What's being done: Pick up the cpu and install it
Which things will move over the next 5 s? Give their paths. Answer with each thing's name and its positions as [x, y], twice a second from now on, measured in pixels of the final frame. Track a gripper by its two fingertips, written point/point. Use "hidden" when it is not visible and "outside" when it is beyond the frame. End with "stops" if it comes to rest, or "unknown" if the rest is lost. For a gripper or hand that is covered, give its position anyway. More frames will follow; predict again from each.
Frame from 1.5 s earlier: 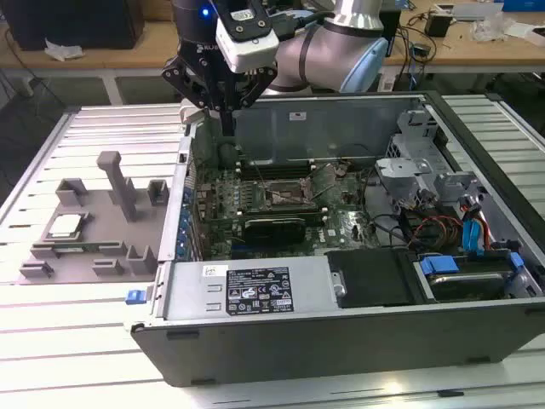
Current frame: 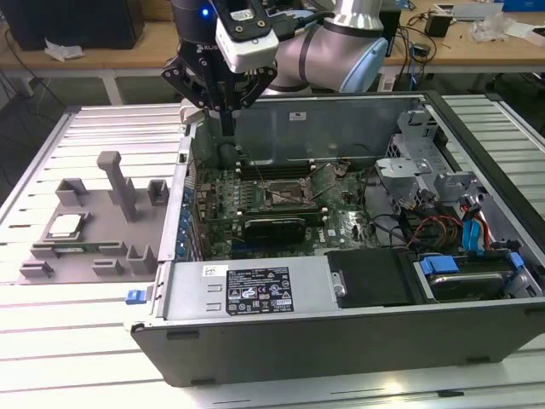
gripper: [231, 133]/[231, 133] [227, 133]/[226, 133] [220, 133]/[219, 133] [212, 133]/[211, 133] [200, 133]/[200, 133] [190, 133]/[190, 133] [178, 133]/[178, 133] [168, 133]/[168, 133] [156, 133]/[155, 133] [144, 133]/[144, 133] [133, 133]/[132, 133]

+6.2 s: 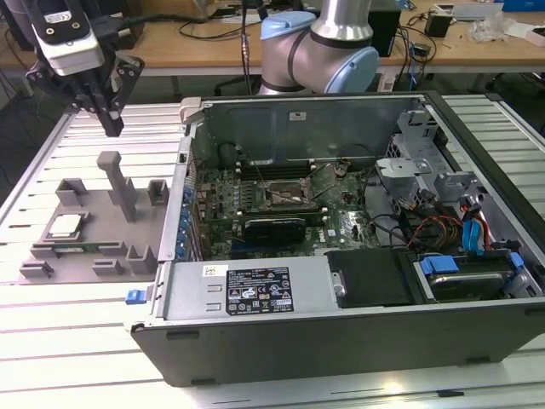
gripper: [116, 131]/[116, 131] [113, 130]/[113, 130] [106, 131]/[106, 131] [94, 133]/[94, 133] [83, 136]/[83, 136] [75, 141]/[75, 141] [72, 144]/[72, 144] [68, 151]/[68, 151] [67, 158]/[66, 158] [64, 164]/[64, 164] [65, 164]/[64, 164]

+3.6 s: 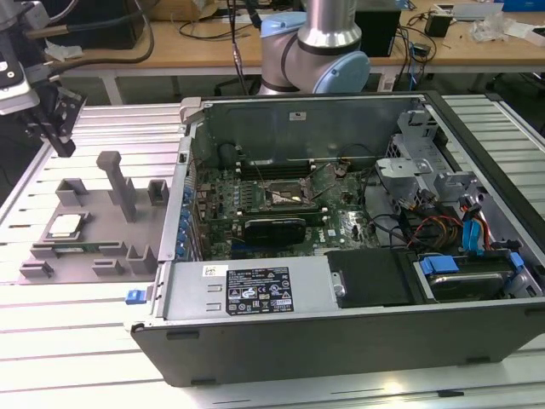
gripper: [68, 152]/[67, 152] [66, 160]/[65, 160] [65, 164]/[64, 164] [65, 164]/[64, 164] [65, 164]/[64, 164] [63, 166]/[62, 166] [58, 168]/[58, 168] [54, 169]/[54, 169] [52, 171]/[52, 171] [49, 173]/[49, 173] [50, 180]/[50, 180]

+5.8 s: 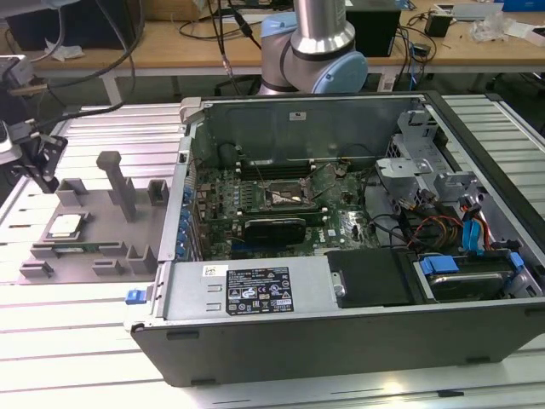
gripper: [51, 187]/[51, 187] [52, 195]/[52, 195] [55, 204]/[55, 204] [59, 211]/[58, 211] [60, 214]/[60, 214] [62, 218]/[62, 218] [62, 220]/[62, 220] [62, 220]/[62, 220] [65, 220]/[59, 220] [72, 219]/[51, 220] [77, 218]/[44, 219]

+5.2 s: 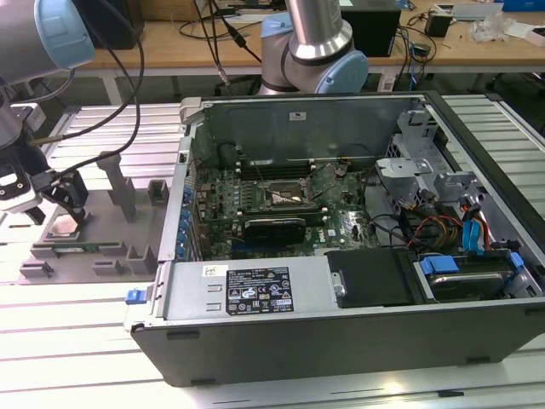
gripper: [78, 218]/[42, 219] [81, 221]/[44, 222] [83, 224]/[47, 225] [84, 225]/[48, 226] [84, 224]/[48, 225] [83, 224]/[47, 226] [83, 224]/[47, 225] [84, 223]/[48, 224] [85, 223]/[49, 224] [85, 223]/[49, 224] [81, 225]/[54, 225]

